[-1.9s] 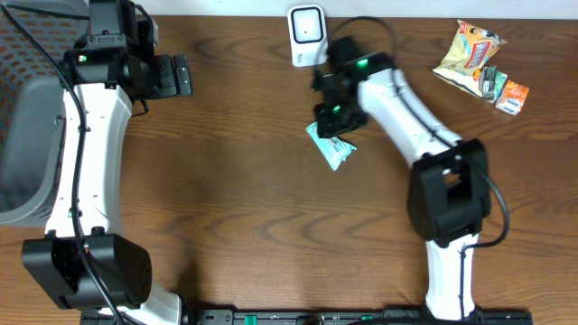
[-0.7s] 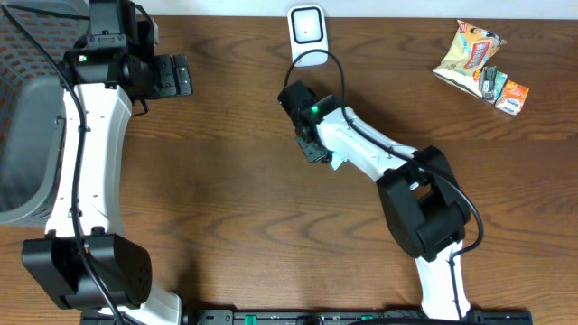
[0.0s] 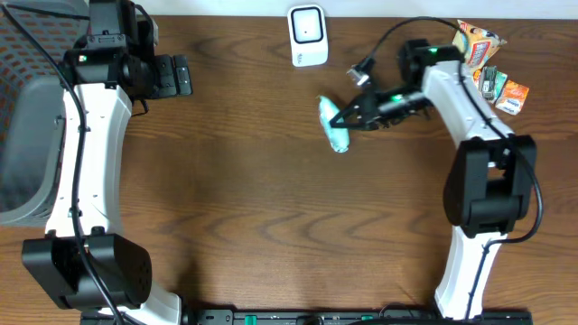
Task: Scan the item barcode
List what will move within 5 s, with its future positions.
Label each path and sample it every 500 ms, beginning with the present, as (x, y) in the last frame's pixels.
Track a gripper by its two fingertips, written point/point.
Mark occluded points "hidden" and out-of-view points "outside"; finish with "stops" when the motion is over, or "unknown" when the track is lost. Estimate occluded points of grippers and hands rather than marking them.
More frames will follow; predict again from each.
light teal wipes packet: (333, 125) (337, 124) (316, 102) (309, 75) (308, 49) (306, 22) (304, 17) (305, 18) (358, 33) (443, 57) (498, 79)
robot's right gripper: (334, 124)/(334, 124) (337, 125)/(337, 125) (316, 104)/(316, 104) (313, 37)/(314, 37) (312, 15)/(312, 15) (311, 31)/(311, 31) (308, 18)/(308, 18) (310, 28)/(310, 28) (342, 17)/(343, 17) (483, 47)/(483, 47) (504, 73)/(505, 73)

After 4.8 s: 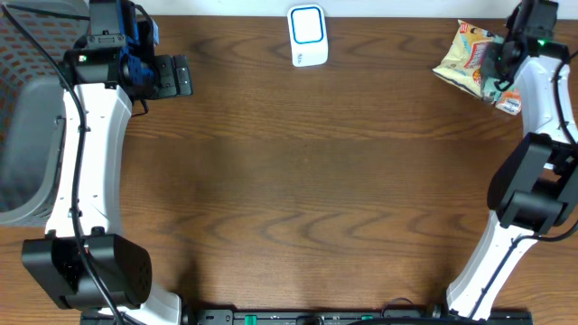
light teal wipes packet: (494, 72) (503, 88) (508, 93) (510, 86) (512, 84) hidden hidden (513, 83) stops
dark packet with round white label: (488, 84) (493, 97) (495, 104) (492, 104) (491, 106) hidden hidden (491, 107) stops
robot's right gripper: (500, 67)/(500, 67) (519, 90)/(519, 91) (518, 86)/(520, 87) (499, 72)/(514, 76) (490, 88)/(495, 89) (431, 89)/(478, 97) (408, 150)/(457, 154) (405, 166)/(452, 170) (405, 162)/(452, 165) (408, 172)/(453, 172) (406, 185)/(453, 183)

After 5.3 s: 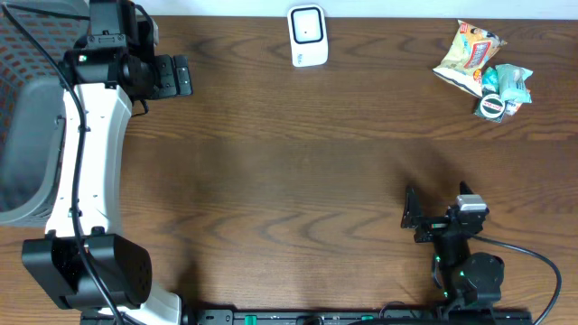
robot's left gripper: (139, 84)/(186, 79) (139, 84)/(186, 79) (139, 84)/(186, 79) (139, 84)/(186, 79) (139, 84)/(186, 79) (139, 84)/(186, 79) (139, 84)/(186, 79) (139, 99)/(186, 93) (148, 105)/(194, 99) (167, 115)/(212, 118) (162, 168)/(212, 178)

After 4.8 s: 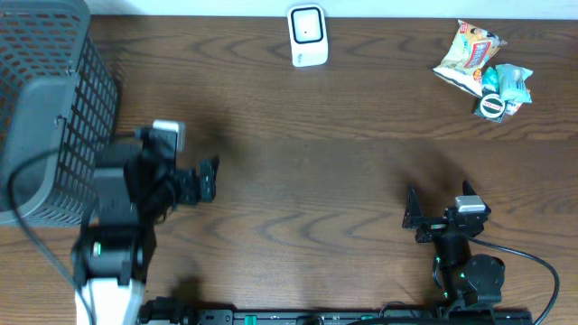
robot's left gripper: (169, 152)/(216, 159) (167, 181)/(215, 191) (171, 175)/(218, 187) (160, 177)/(209, 184) (153, 176)/(202, 179) (154, 184)/(201, 184) stops

